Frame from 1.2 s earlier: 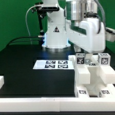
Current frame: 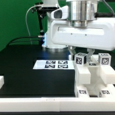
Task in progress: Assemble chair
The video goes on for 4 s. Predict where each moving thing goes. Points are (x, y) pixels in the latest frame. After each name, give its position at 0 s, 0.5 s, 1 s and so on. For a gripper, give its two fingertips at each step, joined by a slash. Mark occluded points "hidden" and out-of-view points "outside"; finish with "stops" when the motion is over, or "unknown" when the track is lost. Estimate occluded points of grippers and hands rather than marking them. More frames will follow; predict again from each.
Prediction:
gripper: (76, 60)/(86, 62) (78, 60)/(83, 63) (81, 62)/(80, 64) (82, 62)/(79, 65) (81, 58)/(85, 64) (76, 59)/(90, 63) (76, 60)/(84, 62) (77, 60)/(81, 62) (80, 60)/(80, 63)

